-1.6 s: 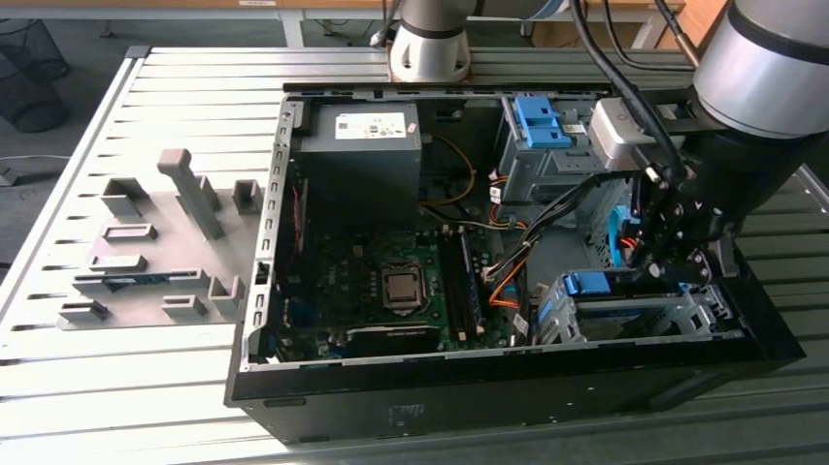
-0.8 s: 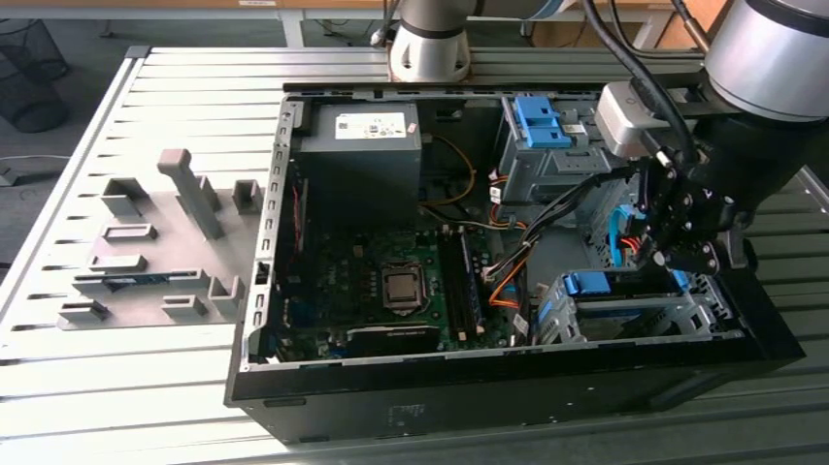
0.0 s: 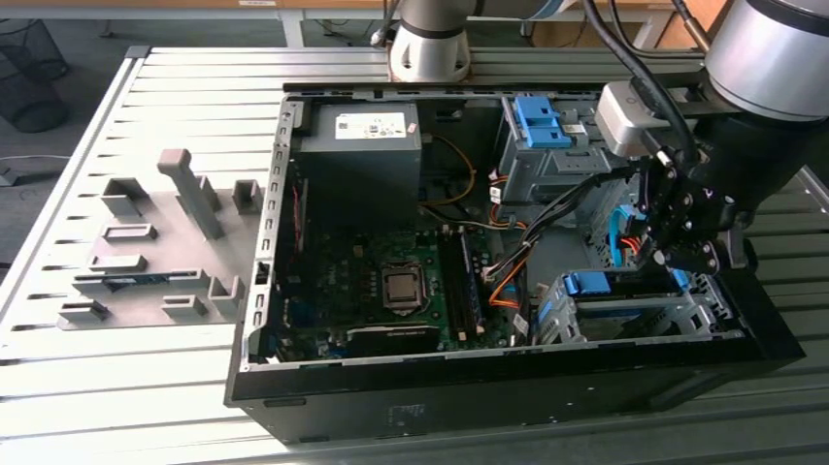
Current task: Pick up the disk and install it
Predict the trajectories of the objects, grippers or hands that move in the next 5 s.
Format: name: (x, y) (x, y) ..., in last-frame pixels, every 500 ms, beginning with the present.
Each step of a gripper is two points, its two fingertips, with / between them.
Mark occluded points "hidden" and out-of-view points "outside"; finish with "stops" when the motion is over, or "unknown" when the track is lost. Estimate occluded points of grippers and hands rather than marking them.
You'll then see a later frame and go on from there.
black robot gripper: (635, 260)/(646, 271) (635, 260)/(646, 271) (635, 259)/(646, 271) (635, 258)/(646, 269) (635, 256)/(645, 267) (635, 254)/(645, 265) (637, 247)/(647, 257) (626, 247)/(636, 257) (628, 238)/(638, 249) (628, 232)/(638, 243) (626, 230)/(637, 240)

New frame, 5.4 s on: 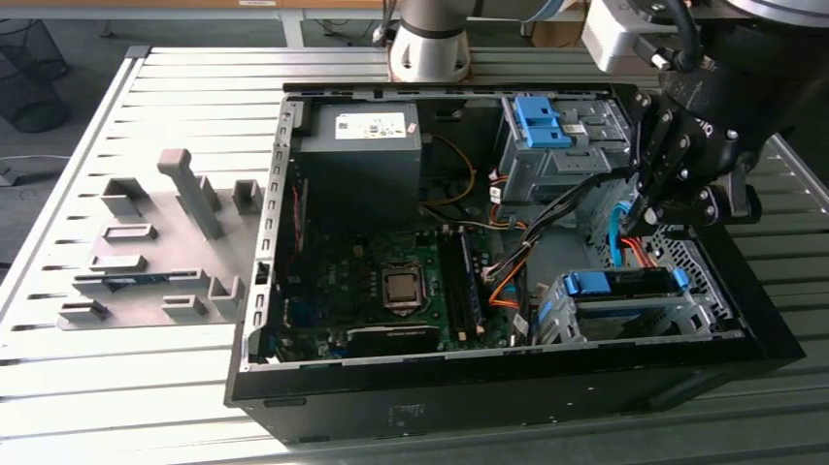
black robot gripper: (626, 227)/(637, 238) (625, 220)/(635, 230) (623, 213)/(634, 223) (622, 207)/(632, 217) (622, 204)/(633, 214) (623, 206)/(637, 223) stops

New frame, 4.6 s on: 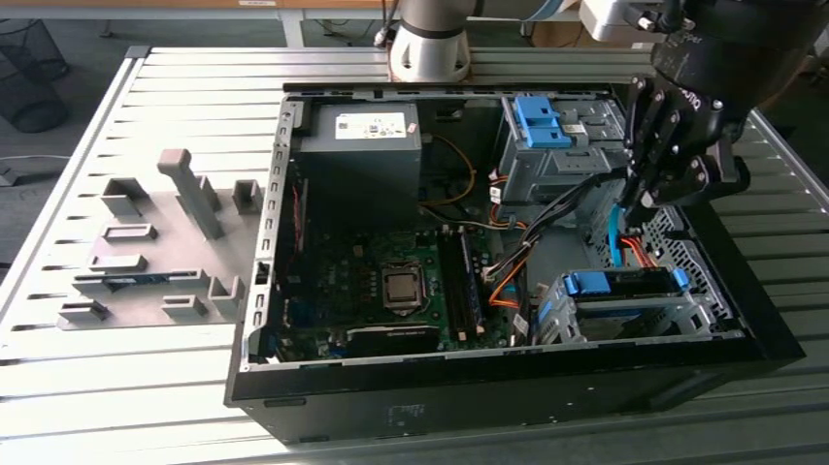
black robot gripper: (620, 205)/(633, 223) (620, 204)/(633, 222) (619, 202)/(632, 221) (619, 206)/(632, 224) (619, 211)/(632, 229) (618, 217)/(631, 234) (618, 222)/(631, 238) (616, 223)/(627, 237) (615, 225)/(625, 238) (618, 234)/(628, 247) (618, 240)/(628, 252)

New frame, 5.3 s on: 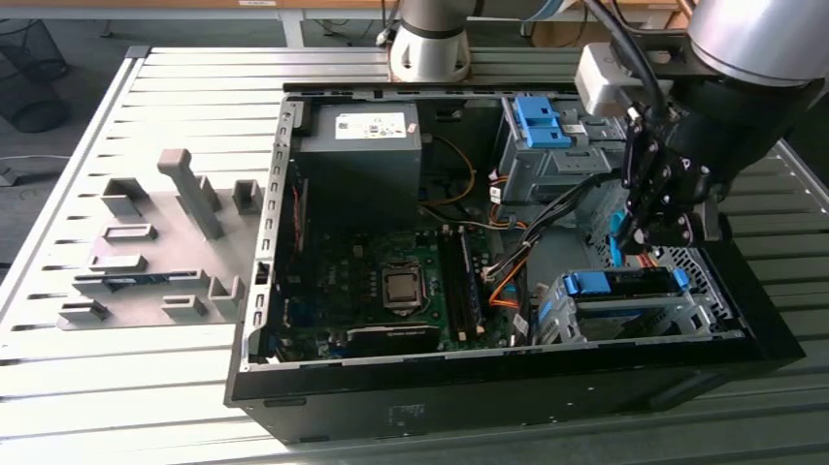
black robot gripper: (618, 244)/(628, 254) (618, 248)/(628, 258) (618, 252)/(628, 262) (618, 255)/(628, 265) (618, 258)/(628, 268) (618, 261)/(628, 271) (618, 264)/(628, 273) stops

